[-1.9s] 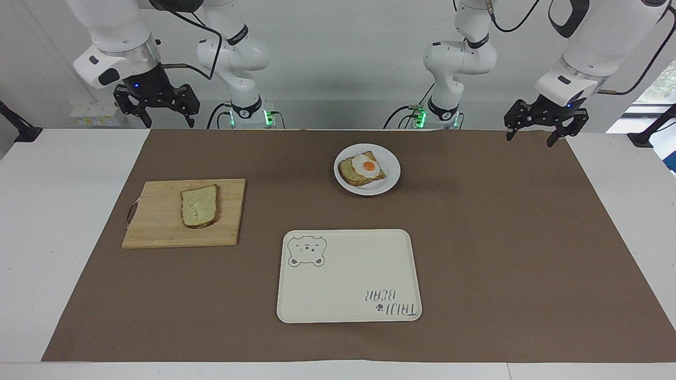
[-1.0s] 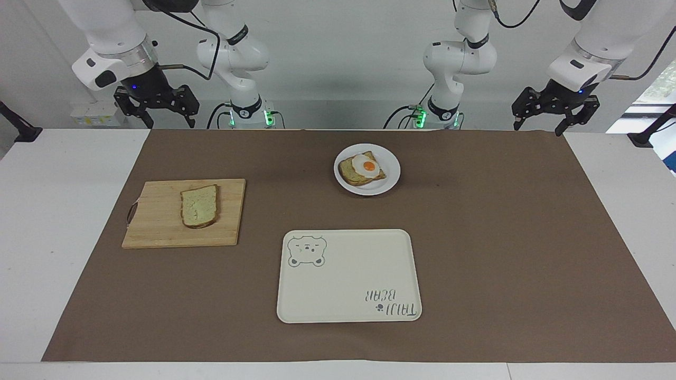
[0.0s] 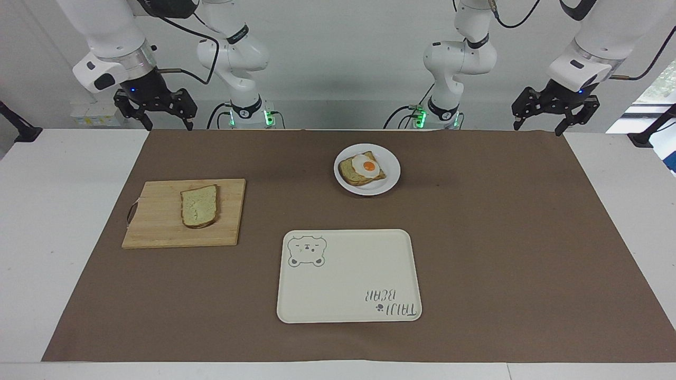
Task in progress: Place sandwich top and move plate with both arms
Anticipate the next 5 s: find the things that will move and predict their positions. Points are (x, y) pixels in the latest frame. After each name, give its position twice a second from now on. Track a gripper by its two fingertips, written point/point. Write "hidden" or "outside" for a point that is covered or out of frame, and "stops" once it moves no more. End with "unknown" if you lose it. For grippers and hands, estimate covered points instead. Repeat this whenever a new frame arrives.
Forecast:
plain bread slice: (200, 206) (200, 206) (200, 206) (200, 206) (200, 206) (200, 206) (200, 205) (215, 195) (251, 189) (295, 188) (333, 181)
robot's right gripper: (151, 127)/(189, 128) (143, 143)/(176, 146) (157, 169)/(188, 170) (159, 194)/(188, 194) (168, 200)/(191, 200) (179, 205)/(193, 204) (184, 201)/(190, 200) (200, 187)/(202, 186) (234, 184)/(236, 183) (278, 183)/(280, 182) (325, 173)/(327, 173)

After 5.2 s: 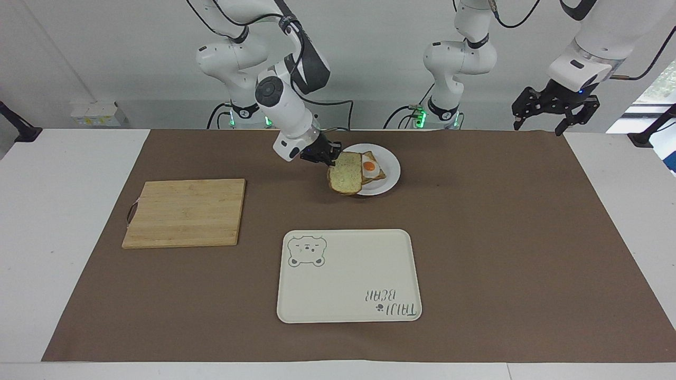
plain bread slice: (345, 173) (368, 174) stops
robot's left gripper: (519, 127)/(557, 132) (519, 127)/(557, 132) (519, 127)/(557, 132) (519, 127)/(557, 132) (519, 127)/(557, 132) (519, 127)/(557, 132) (516, 123)/(554, 128) (499, 121)/(536, 129) (459, 140)/(488, 153) (432, 161)/(453, 175) (405, 167)/(420, 181)
robot's right gripper: (331, 164)/(333, 164) (354, 167)/(356, 167) (328, 158)/(349, 156) (290, 153)/(320, 149) (222, 159)/(258, 154) (146, 152)/(185, 150) stops

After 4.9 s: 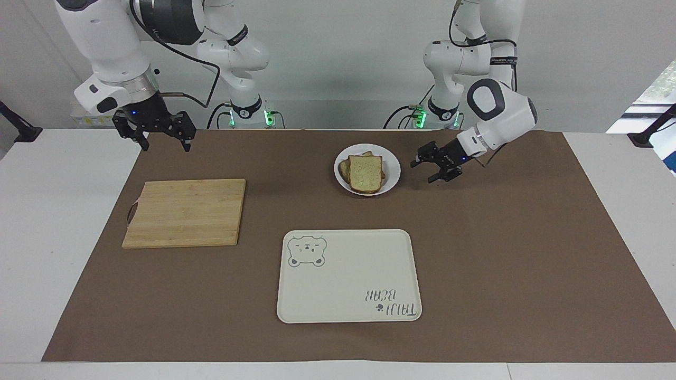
plain bread slice: (365, 174) (365, 174) (365, 174) (365, 173) (384, 182) (395, 235) (379, 272) (361, 280) stops
white round plate: (367, 169) (367, 169) (366, 169) (366, 169) (383, 177) (392, 230) (376, 265) (360, 273) stops
toast with fried egg: (362, 169) (362, 169) (362, 169) (361, 169) (378, 177) (384, 231) (369, 267) (354, 275) stops
robot's left gripper: (411, 167)/(427, 181) (397, 166)/(411, 180) (392, 168)/(399, 176) (389, 172)/(390, 172) (410, 178)/(410, 179) (422, 224)/(423, 225) (405, 258)/(405, 259) (388, 264)/(388, 264) (389, 266)/(390, 266) (387, 264)/(398, 269) (424, 263)/(447, 274)

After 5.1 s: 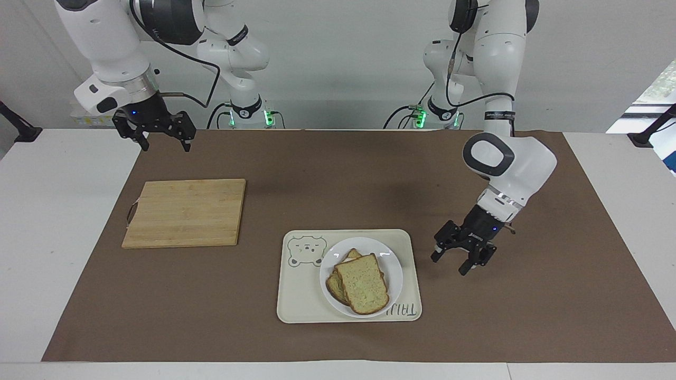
robot's left gripper: (434, 261)/(460, 273) (497, 244)/(529, 257) (555, 187)/(598, 197) (567, 138)/(611, 145) (570, 98)/(613, 105) (553, 92)/(595, 98) (550, 99)/(592, 104) (548, 92)/(589, 97) (536, 120)/(574, 125) (527, 119)/(564, 122) (518, 121)/(555, 123)

